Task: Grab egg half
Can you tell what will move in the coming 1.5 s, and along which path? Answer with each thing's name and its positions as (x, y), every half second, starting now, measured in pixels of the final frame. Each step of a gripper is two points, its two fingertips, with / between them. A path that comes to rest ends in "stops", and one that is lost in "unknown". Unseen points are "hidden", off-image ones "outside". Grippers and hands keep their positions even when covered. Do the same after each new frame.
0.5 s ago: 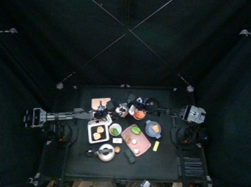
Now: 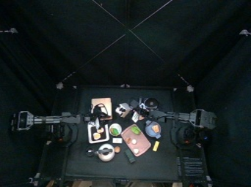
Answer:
left gripper: (103, 128)/(102, 122) (96, 130)/(95, 124) (92, 131)/(92, 126) (92, 131)/(92, 126)
right gripper: (130, 118)/(131, 113) (135, 137)/(136, 131) (135, 145)/(135, 139) (133, 146)/(132, 140)

